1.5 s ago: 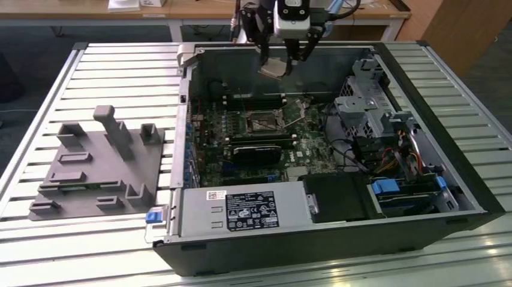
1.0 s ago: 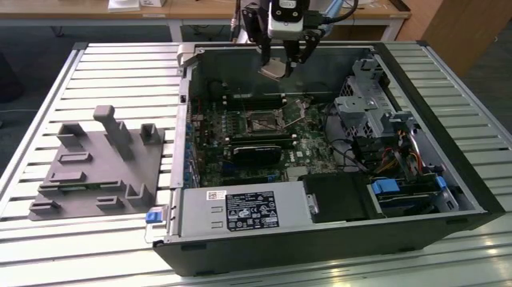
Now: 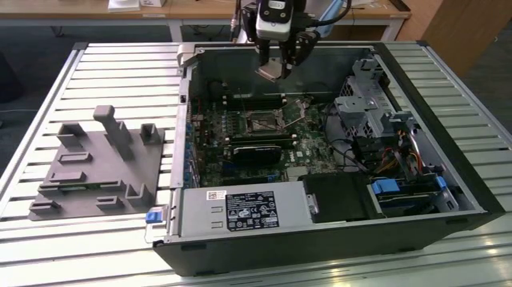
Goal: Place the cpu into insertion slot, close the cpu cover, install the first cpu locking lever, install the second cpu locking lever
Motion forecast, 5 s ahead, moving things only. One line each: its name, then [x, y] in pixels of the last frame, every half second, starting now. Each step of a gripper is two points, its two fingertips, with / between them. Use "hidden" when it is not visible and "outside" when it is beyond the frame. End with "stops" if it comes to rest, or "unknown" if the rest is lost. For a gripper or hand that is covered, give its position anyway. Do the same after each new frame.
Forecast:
gray CPU chip: [271, 70] [271, 71] [270, 72] [269, 73] [268, 74] [267, 75] [266, 76] stops
gripper: [283, 83]/[265, 72] [283, 84]/[265, 73] [282, 85]/[266, 73] [281, 87]/[266, 74] [279, 87]/[264, 74] [277, 88]/[264, 75] [276, 89]/[264, 76] [276, 91]/[265, 76] [275, 92]/[266, 78] stops

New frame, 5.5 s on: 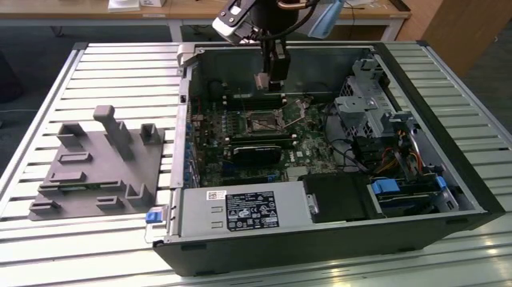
gray CPU chip: [267, 81] [267, 83] [267, 85] [267, 87] [267, 89] [267, 91] [267, 93] [267, 95] [267, 97] [267, 99] [267, 102]
gripper: [273, 97]/[269, 81] [271, 98]/[268, 82] [272, 101]/[269, 85] [272, 103]/[268, 88] [272, 104]/[268, 88] [272, 105]/[268, 90] [271, 108]/[267, 93] [271, 110]/[267, 95] [271, 111]/[268, 96] [271, 114]/[267, 99] [271, 116]/[267, 101]

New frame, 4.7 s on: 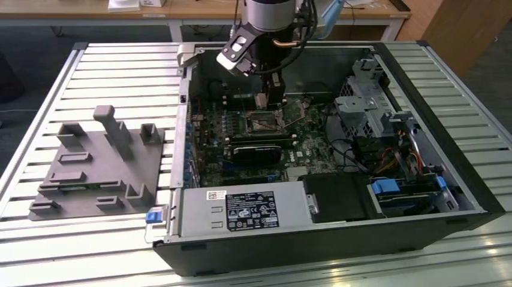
gray CPU chip: [267, 100] [267, 102] [267, 104] [266, 106] [266, 108] [266, 110] [266, 112] [266, 114] stops
gripper: [271, 114]/[267, 100] [271, 117]/[267, 102] [270, 118]/[267, 104] [270, 121]/[266, 106] [270, 122]/[266, 108] [269, 124]/[266, 109] [269, 126]/[266, 111] [269, 127]/[265, 113] stops

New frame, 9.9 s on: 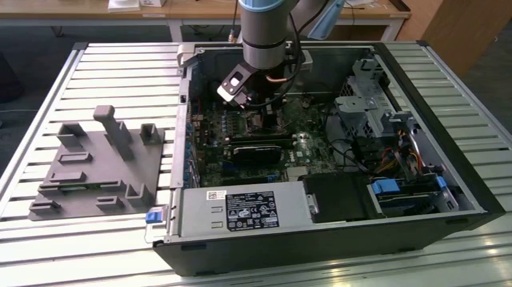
gripper: [266, 134]/[263, 120] [266, 134]/[263, 120] [266, 135]/[263, 118] [266, 135]/[263, 118] [266, 134]/[263, 117] [267, 132]/[263, 115] [266, 129]/[264, 118] [266, 126]/[265, 122] stops

